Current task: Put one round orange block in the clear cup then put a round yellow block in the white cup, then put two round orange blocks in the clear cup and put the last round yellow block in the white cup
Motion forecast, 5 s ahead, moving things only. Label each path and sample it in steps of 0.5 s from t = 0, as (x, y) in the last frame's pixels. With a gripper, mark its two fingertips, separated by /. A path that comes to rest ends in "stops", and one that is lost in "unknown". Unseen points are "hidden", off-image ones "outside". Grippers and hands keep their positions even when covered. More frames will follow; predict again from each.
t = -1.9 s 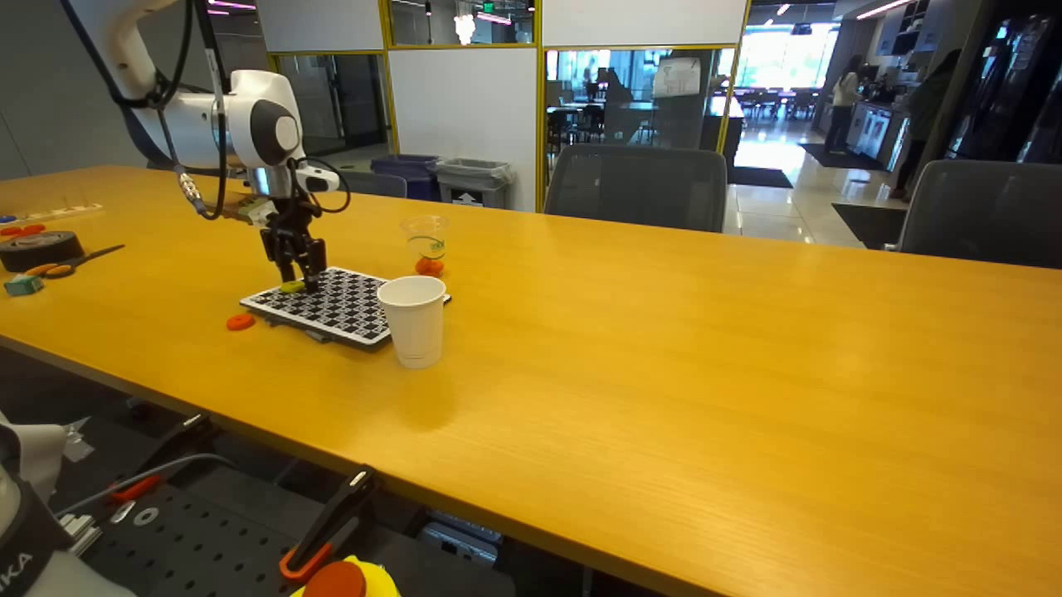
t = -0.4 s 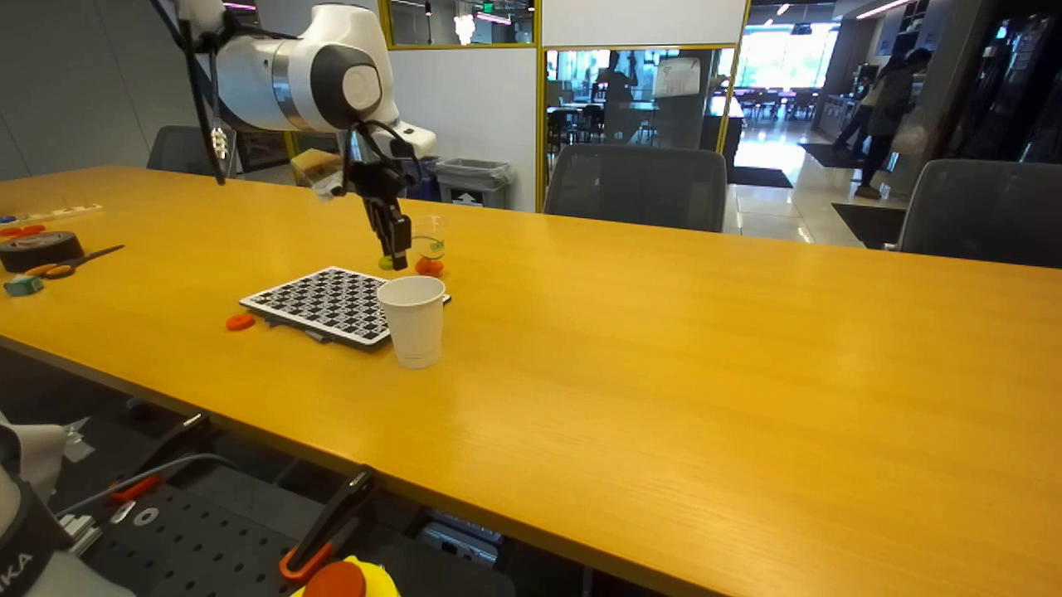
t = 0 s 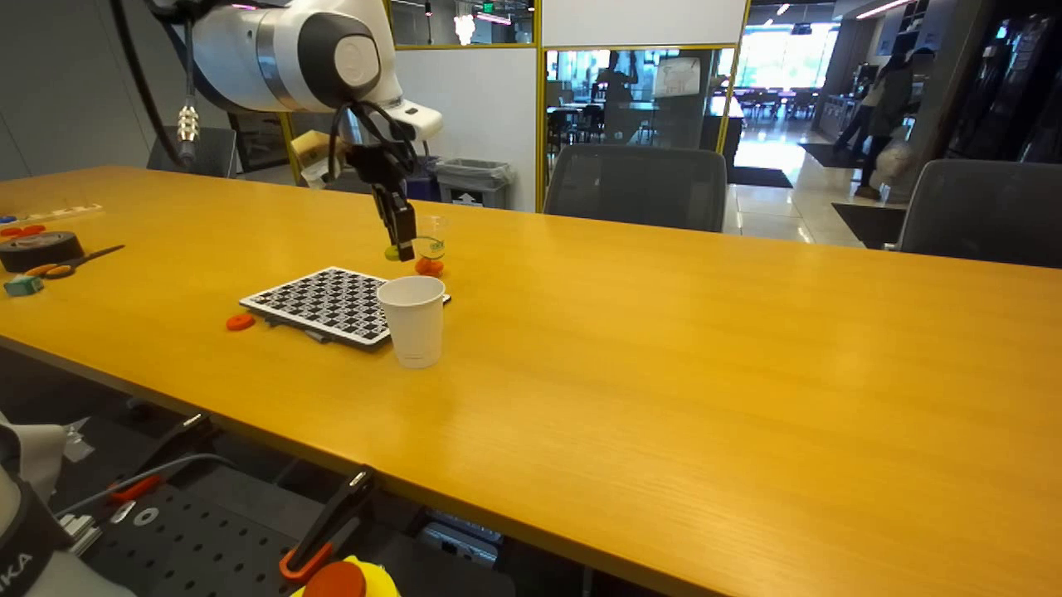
gripper: (407, 258)/(400, 248) (403, 256)/(398, 244) (403, 270)/(402, 257) (408, 280)/(408, 267) (401, 283)/(400, 257) (341, 280)/(329, 255) (285, 292)/(261, 271) (278, 309)/(244, 293) (271, 322)/(231, 307) (261, 322)/(219, 308) (260, 321)/(219, 307)

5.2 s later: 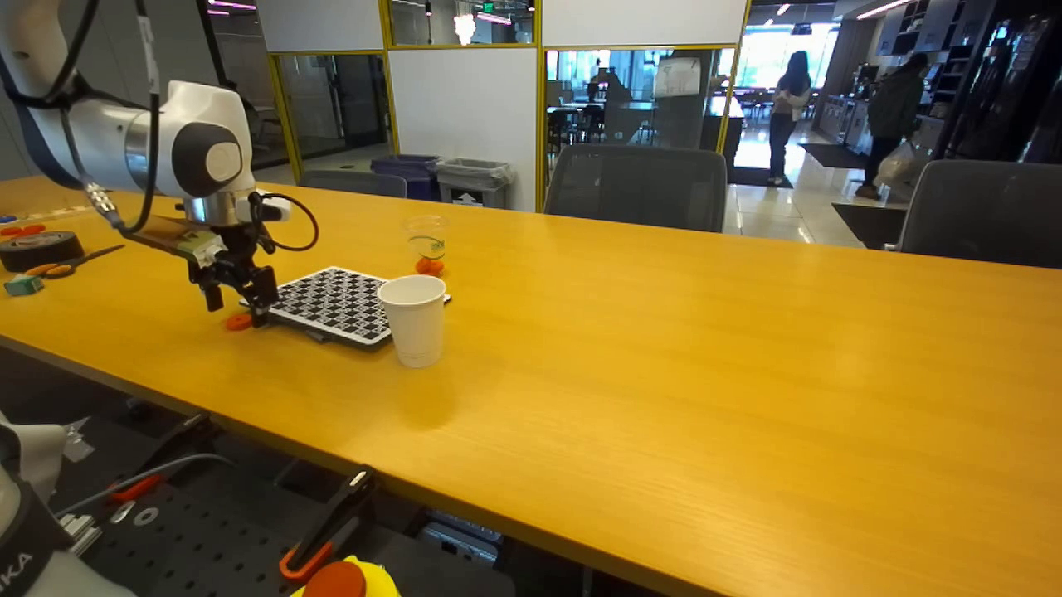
round orange block: (241, 322) (241, 322) (240, 316) (239, 309) (261, 259) (335, 214) (390, 203) (403, 207) (416, 210) (426, 260) (425, 262)
gripper: (259, 323)/(217, 308) (257, 325)/(220, 312) (253, 324)/(234, 317) (252, 312)/(233, 306) (267, 258)/(249, 251) (353, 213)/(338, 206) (402, 207)/(389, 200) (418, 213)/(405, 207) (431, 216)/(419, 210) (436, 216)/(416, 207) (430, 213)/(402, 201)

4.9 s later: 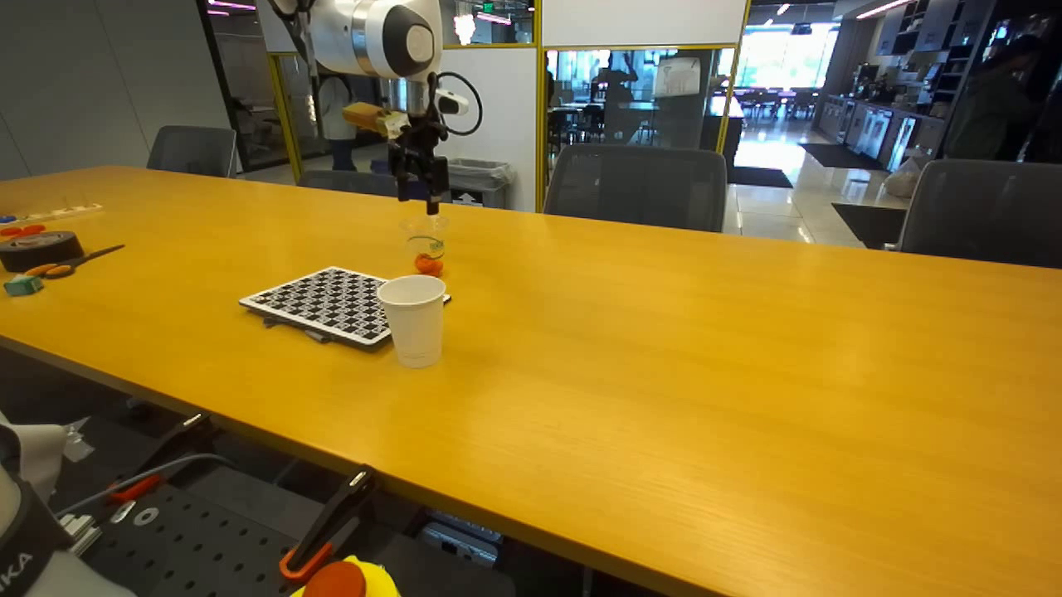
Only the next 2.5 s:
gripper: (433, 214)/(406, 202) (398, 205)/(368, 195) (364, 209)/(332, 198) (320, 179)/(275, 170) (288, 140)/(233, 136) (259, 136)/(203, 135)

